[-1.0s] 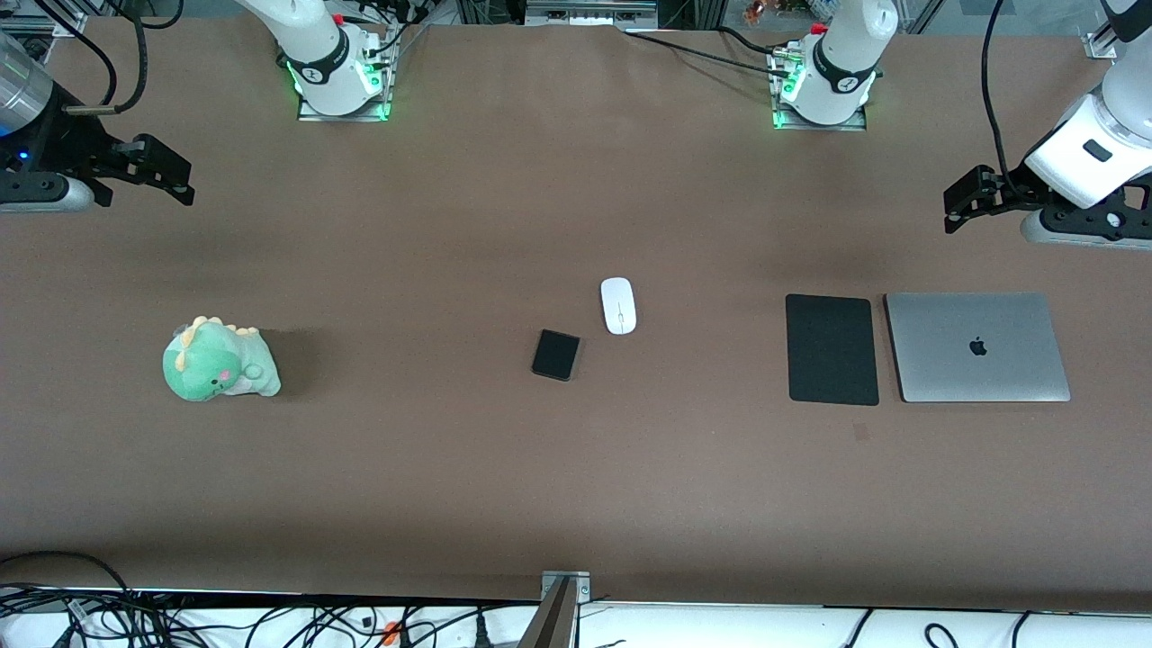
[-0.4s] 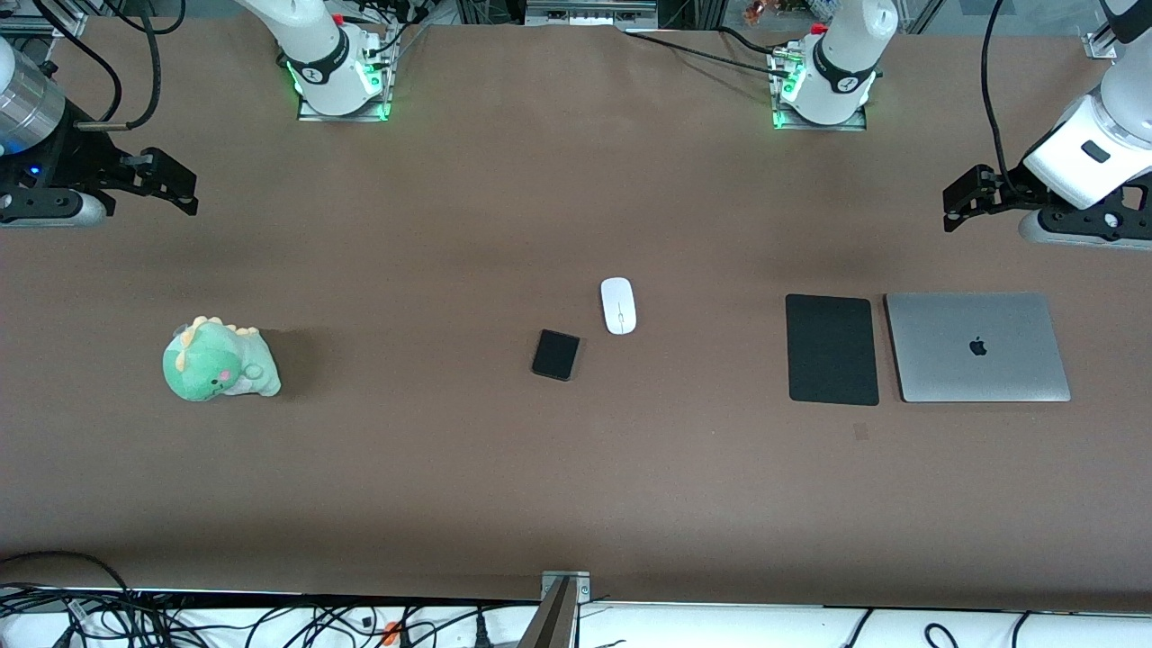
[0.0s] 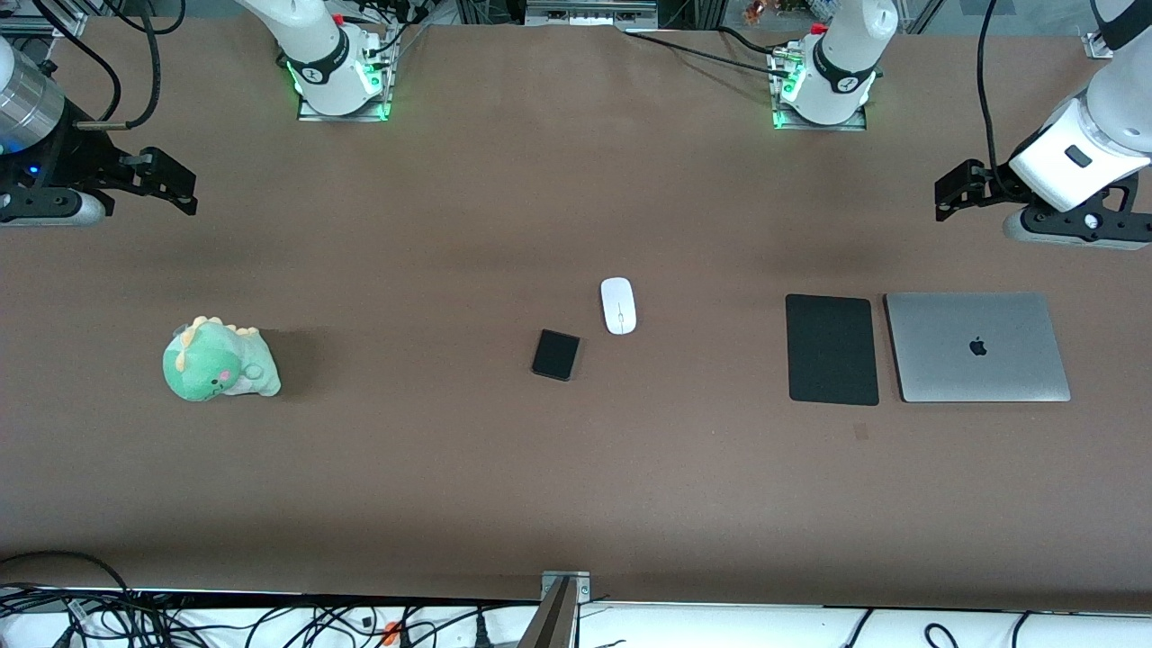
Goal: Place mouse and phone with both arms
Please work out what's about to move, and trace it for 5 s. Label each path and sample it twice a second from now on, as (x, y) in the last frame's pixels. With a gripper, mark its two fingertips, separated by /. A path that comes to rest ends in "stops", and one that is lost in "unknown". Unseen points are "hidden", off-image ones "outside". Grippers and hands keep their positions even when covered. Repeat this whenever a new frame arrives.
white computer mouse: (617, 304) (617, 304) (617, 304) hidden hidden hidden hidden hidden (847, 338) (839, 346) (839, 346)
robot's left gripper: (940, 215)/(1012, 221) (908, 211)/(975, 222) (772, 265)/(830, 278) (613, 308)/(663, 308) (589, 319)/(634, 318) (591, 312)/(636, 311) (608, 309)/(637, 307) (736, 331)/(770, 333) (834, 354)/(865, 358) (819, 351)/(857, 358) (869, 331)/(928, 340)
robot's right gripper: (111, 204)/(187, 204) (114, 205)/(190, 205) (115, 205)/(192, 205) (119, 206)/(195, 205) (123, 207)/(199, 206) (125, 223)/(202, 221) (139, 222)/(216, 218) (178, 224)/(253, 214) (309, 268)/(370, 263) (436, 302)/(489, 311) (519, 325)/(563, 339)

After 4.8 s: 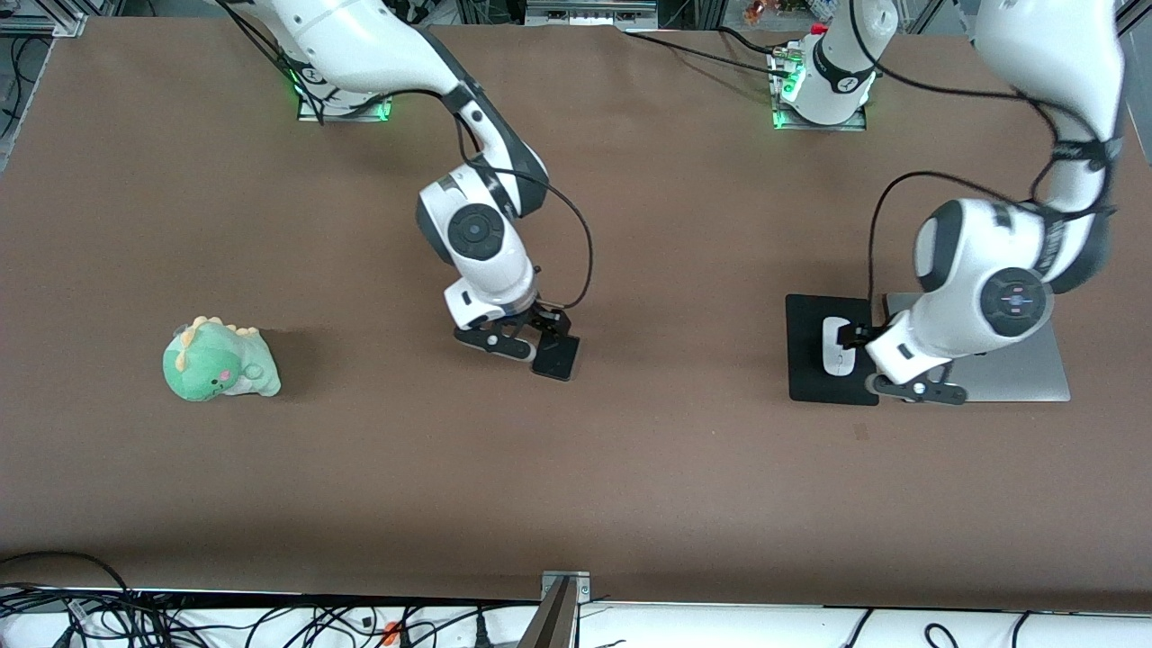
small black phone: (556, 355) (556, 355) (556, 355) (513, 363) (469, 372) (424, 381) (390, 378) (356, 375) (338, 373) stops
robot's left gripper: (845, 343)/(898, 352) (918, 300)/(986, 313) (945, 278)/(1016, 294) (972, 267)/(1046, 283) (974, 269)/(1047, 275) (983, 238)/(1057, 243) (971, 240)/(1045, 247) stops
robot's right gripper: (505, 320)/(551, 333) (531, 331)/(574, 344) (533, 343)/(577, 353) (538, 350)/(575, 357) (492, 357)/(531, 362) (398, 372)/(440, 371) (330, 367)/(370, 364) (321, 362)/(360, 361) (308, 368)/(355, 368) (274, 378)/(328, 378) (182, 273)/(248, 273)

